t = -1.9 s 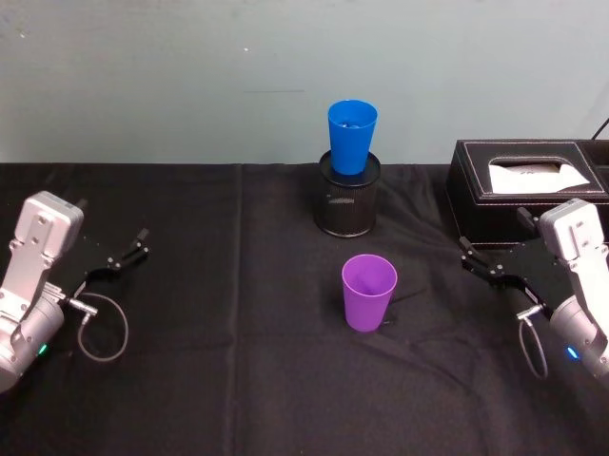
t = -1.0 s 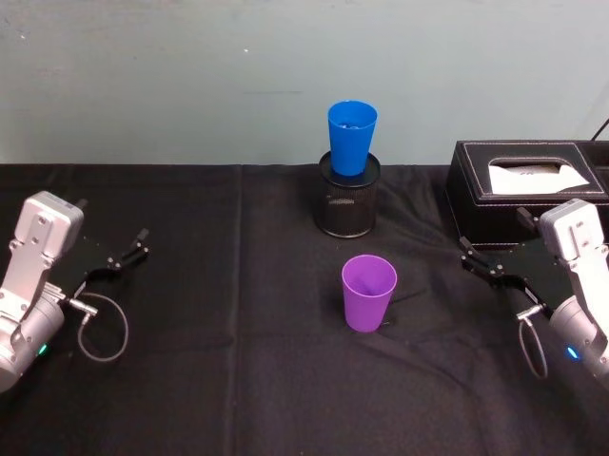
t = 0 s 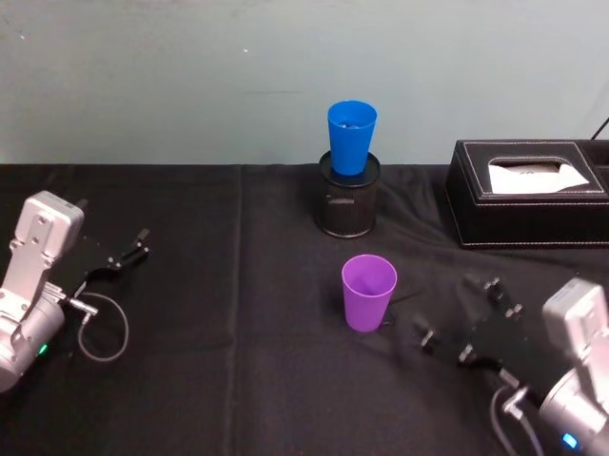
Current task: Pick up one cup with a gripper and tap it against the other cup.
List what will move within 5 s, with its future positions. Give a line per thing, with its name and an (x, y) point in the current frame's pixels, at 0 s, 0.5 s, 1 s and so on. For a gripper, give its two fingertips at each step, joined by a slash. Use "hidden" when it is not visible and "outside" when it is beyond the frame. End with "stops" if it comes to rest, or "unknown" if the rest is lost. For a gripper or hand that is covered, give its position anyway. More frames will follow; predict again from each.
purple cup: (368, 292) (369, 291) (369, 289) (368, 288) (365, 288) (366, 274) (370, 252) (373, 229) (374, 218) stops
robot's right gripper: (416, 322)/(463, 281) (366, 326)/(409, 285) (352, 296)/(395, 261) (338, 285)/(380, 251) (333, 285)/(375, 251) (335, 284)/(374, 253) (337, 275)/(370, 249) (342, 225)/(376, 198) (342, 203)/(377, 177) stops

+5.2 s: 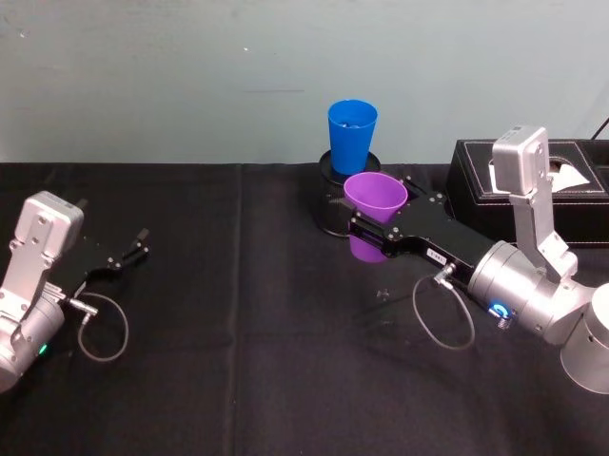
purple cup: (374, 216) (374, 216) (374, 216) (374, 216) (374, 216) (370, 206) (362, 183) (359, 177) (361, 162) (362, 153) (364, 145)
robot's right gripper: (343, 205)/(377, 179) (343, 205)/(377, 179) (343, 205)/(377, 179) (343, 205)/(377, 179) (343, 205)/(377, 179) (340, 195)/(374, 169) (333, 171)/(366, 149) (331, 165)/(364, 145) (333, 151)/(366, 131) (334, 141)/(367, 122) (336, 132)/(369, 114)

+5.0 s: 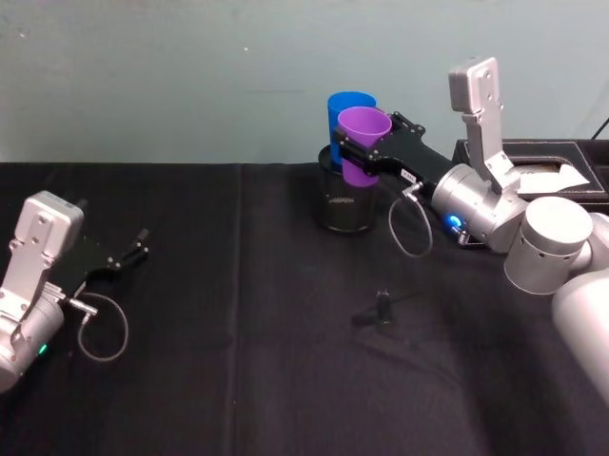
purple cup: (364, 145) (362, 144) (362, 143) (362, 143) (362, 143) (362, 143) (362, 143) (362, 143) (362, 143) (361, 161) (361, 182)
robot's right gripper: (336, 132)/(369, 114) (334, 130)/(368, 112) (334, 130)/(368, 112) (334, 131)/(368, 112) (334, 131)/(368, 112) (334, 131)/(368, 112) (334, 131)/(368, 112) (334, 131)/(368, 112) (334, 131)/(368, 112) (334, 131)/(368, 113) (330, 159)/(364, 137)

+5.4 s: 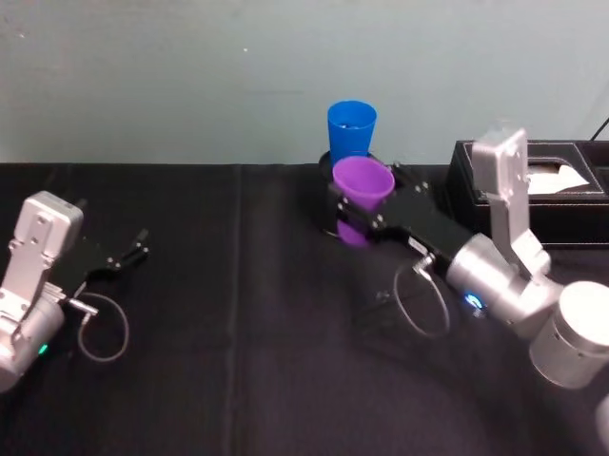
purple cup: (361, 199) (369, 254) (373, 282) (371, 285) stops
robot's right gripper: (331, 188)/(367, 163) (339, 250)/(376, 222) (347, 273)/(383, 249) (343, 278)/(378, 254) (339, 281)/(382, 251) (342, 256)/(392, 223) (439, 234)/(499, 217) stops

